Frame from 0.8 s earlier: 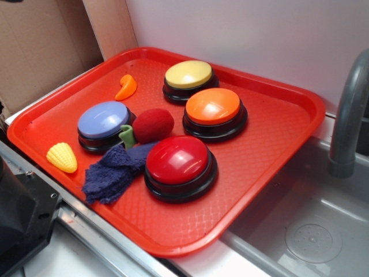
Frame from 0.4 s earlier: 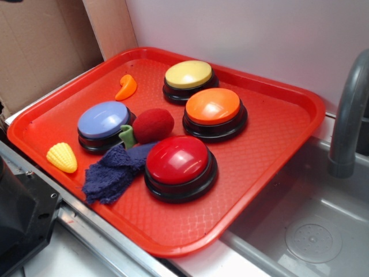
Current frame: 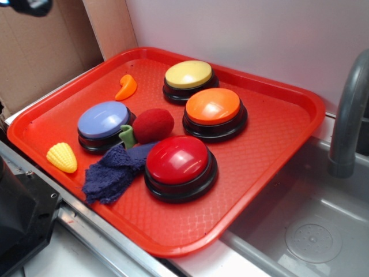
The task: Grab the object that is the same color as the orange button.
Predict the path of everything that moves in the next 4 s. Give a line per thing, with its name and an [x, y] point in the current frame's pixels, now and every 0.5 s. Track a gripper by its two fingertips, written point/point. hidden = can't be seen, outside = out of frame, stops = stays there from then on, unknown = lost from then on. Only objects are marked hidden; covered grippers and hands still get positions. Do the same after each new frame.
robot's right gripper: [12, 5]/[42, 11] [52, 24]/[86, 30] [76, 42]/[108, 46] [95, 56]/[127, 60] [103, 74]/[133, 79] [110, 91]/[140, 96] [113, 90]/[139, 96] [119, 90]/[135, 93] [117, 93]/[133, 96]

